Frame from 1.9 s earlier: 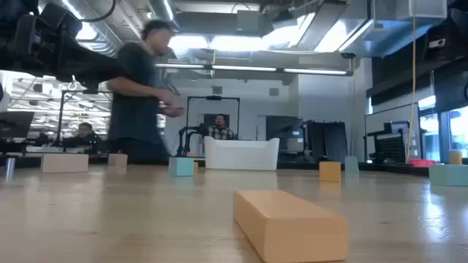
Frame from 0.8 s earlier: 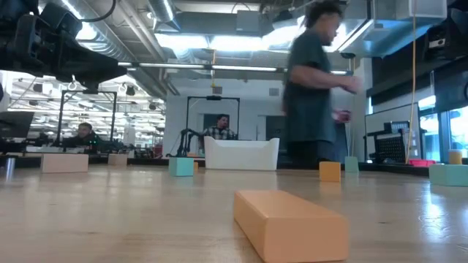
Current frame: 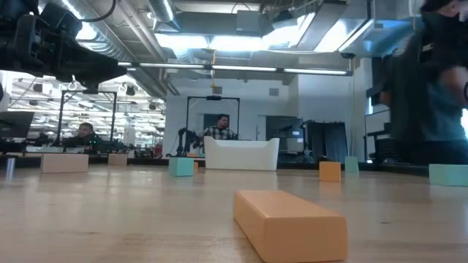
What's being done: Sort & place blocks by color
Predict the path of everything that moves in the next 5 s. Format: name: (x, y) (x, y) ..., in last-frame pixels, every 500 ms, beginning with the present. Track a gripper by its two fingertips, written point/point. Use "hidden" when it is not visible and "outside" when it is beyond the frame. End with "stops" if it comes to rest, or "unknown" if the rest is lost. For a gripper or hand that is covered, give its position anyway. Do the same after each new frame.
long teal block: (451, 175) (451, 175) (451, 175) (451, 175) (451, 175) (451, 175) (451, 175) (451, 175) (451, 175) (456, 176) (440, 161)
robot's left gripper: (125, 71)/(117, 64) (125, 71)/(117, 64) (126, 59)/(119, 51) (124, 45)/(118, 36) (133, 43)/(129, 33) (135, 38)/(130, 27) (145, 22)/(140, 11) (152, 26)/(148, 15) stops
robot's right gripper: outside/(422, 18) (418, 11)/(397, 31) (409, 15)/(394, 31) (459, 29)/(437, 49) outside/(456, 89) (461, 113)/(437, 120) outside/(449, 154) (462, 160)/(440, 159) (467, 184)/(446, 179) (465, 191)/(451, 188) (434, 167)/(424, 168)

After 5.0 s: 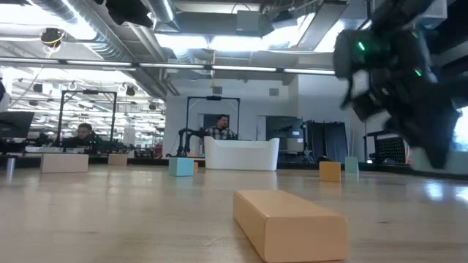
long teal block: (440, 161) (429, 64) hidden hidden hidden hidden hidden hidden hidden hidden hidden
robot's left gripper: (152, 24)/(148, 13) (152, 24)/(148, 13) (155, 22)/(148, 12) (157, 18)/(151, 8) (161, 13)/(155, 2) (162, 12)/(156, 1) (162, 13)/(157, 2) (161, 15)/(156, 4) (159, 17)/(153, 3) (157, 13)/outside (169, 46)/(173, 35)
robot's right gripper: (434, 167)/(424, 168) (464, 66)/(445, 80) outside outside outside outside outside outside outside outside outside

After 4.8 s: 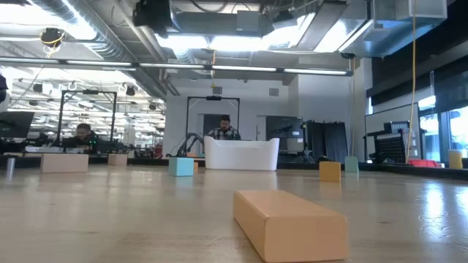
orange cube: (330, 172) (330, 172) (330, 172) (330, 172) (330, 172) (330, 172) (330, 172) (330, 172) (289, 132) (267, 113) (263, 141)
robot's left gripper: (166, 39)/(170, 28) (168, 46)/(172, 35) (168, 46)/(172, 35) (167, 43)/(171, 31) (164, 37)/(169, 25) (164, 37)/(169, 25) (165, 37)/(169, 25) (165, 37)/(169, 25) (162, 33)/(167, 21) (158, 26)/(162, 14) (157, 26)/(162, 14)
robot's right gripper: outside (369, 1)/(375, 12) (321, 39)/(325, 50) (315, 108)/(318, 112) (327, 149)/(326, 151) (326, 165)/(325, 165) (327, 184)/(326, 183) (324, 179)/(322, 177) (283, 134)/(283, 133) (256, 111)/(261, 113) (257, 151)/(262, 151)

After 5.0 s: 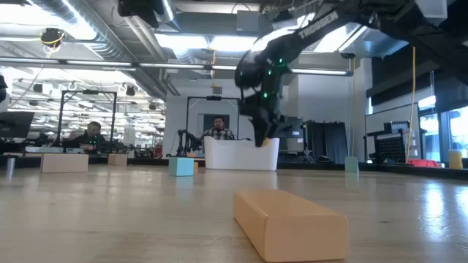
robot's left gripper: (158, 26)/(162, 14) (158, 26)/(162, 14) (158, 26)/(162, 14) (156, 34)/(163, 25) (163, 50)/(171, 39) (175, 92)/(182, 86) (182, 128)/(189, 128) (177, 148)/(183, 153) (166, 163)/(172, 168) (169, 166)/(176, 171) (180, 166)/(187, 170)
robot's right gripper: (257, 148)/(262, 148) (255, 159)/(261, 158) (250, 139)/(256, 139) (258, 79)/(261, 83) (279, 26)/(276, 37) outside outside stops

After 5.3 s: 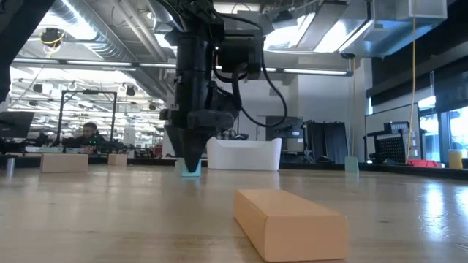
teal cube: (188, 167) (187, 167) (196, 118) (212, 28) (216, 4) (218, 5) (222, 2) (223, 0) (223, 0) (221, 1) (230, 1)
robot's left gripper: (185, 166)/(193, 170) (186, 171)/(191, 174) (199, 130)/(203, 128) (221, 18)/(222, 4) (221, 3)/outside (224, 8)/outside (228, 2)/outside outside outside outside (224, 7)/outside
robot's right gripper: outside outside outside outside (243, 1)/(233, 1) outside outside outside outside outside (227, 1)/outside

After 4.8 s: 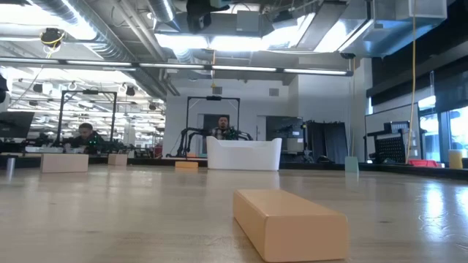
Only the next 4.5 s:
teal cube: (222, 1) (247, 3) hidden hidden hidden hidden hidden hidden hidden hidden
robot's left gripper: (227, 4)/outside (222, 16)/outside (212, 35)/(208, 23) (211, 36)/(206, 24) (209, 36)/(202, 25) (209, 36)/(203, 26) (211, 34)/(206, 22) (212, 33)/(207, 21) (212, 36)/(208, 23) (212, 39)/(208, 27)
robot's right gripper: outside (246, 2)/(238, 3) outside/(296, 8) outside outside outside outside outside outside outside

